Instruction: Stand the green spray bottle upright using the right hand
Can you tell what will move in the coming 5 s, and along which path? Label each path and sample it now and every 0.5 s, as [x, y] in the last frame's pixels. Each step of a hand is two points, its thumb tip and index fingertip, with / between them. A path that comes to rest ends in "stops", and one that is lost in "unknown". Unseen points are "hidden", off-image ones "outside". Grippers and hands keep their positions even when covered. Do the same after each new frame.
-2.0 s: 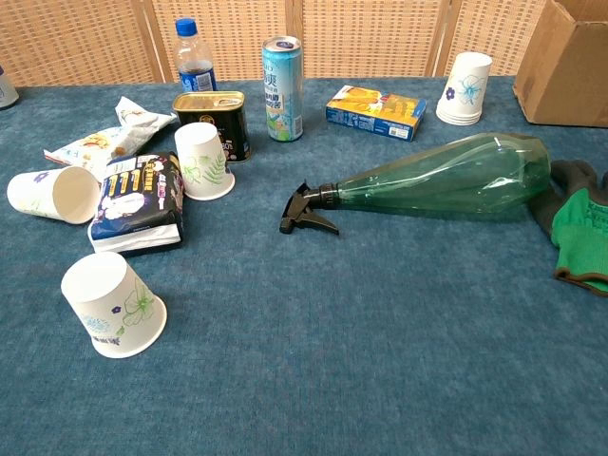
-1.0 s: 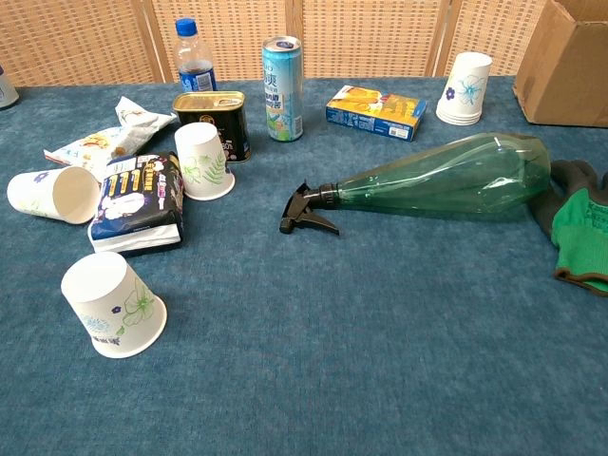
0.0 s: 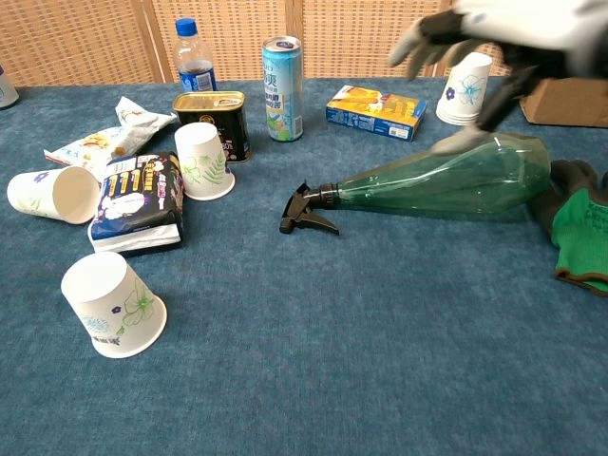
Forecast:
green spray bottle: [437, 182] [437, 182] [437, 182] [437, 182] [437, 182] [436, 182] [425, 163] [447, 109] [476, 87] stops
right robot hand: [433, 150]/[391, 63] [360, 200]/[320, 125] [364, 205]/[327, 141] [393, 217]/[355, 159] [390, 223]/[361, 176] [377, 219]/[357, 177] [362, 185]/[351, 132] [379, 79]/[407, 30] [427, 16]/[466, 21] [446, 16]/[479, 31] [453, 26]/[481, 25]

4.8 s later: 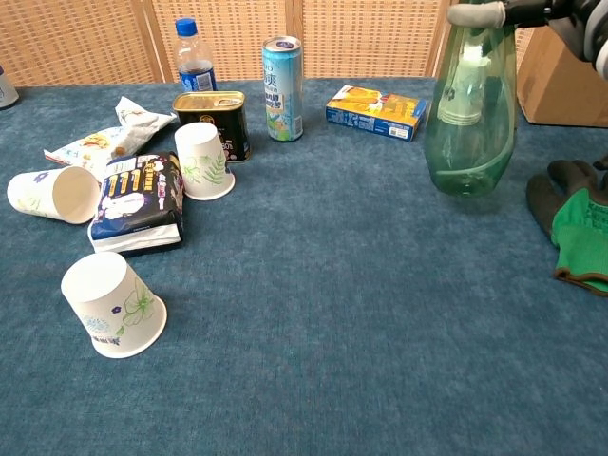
green spray bottle: [473, 85] [487, 99] [494, 102] [498, 101] [505, 102] [509, 102] [511, 102] stops
right robot hand: [448, 13]/[478, 28] [459, 46]/[486, 19] [470, 58]/[498, 21] [476, 61]/[503, 19] [470, 67]/[481, 33] [472, 71]/[479, 34] [484, 72]/[488, 28] [498, 71]/[499, 22] [519, 42]/[507, 15] [551, 15]/[532, 24] [583, 17]/[572, 54]

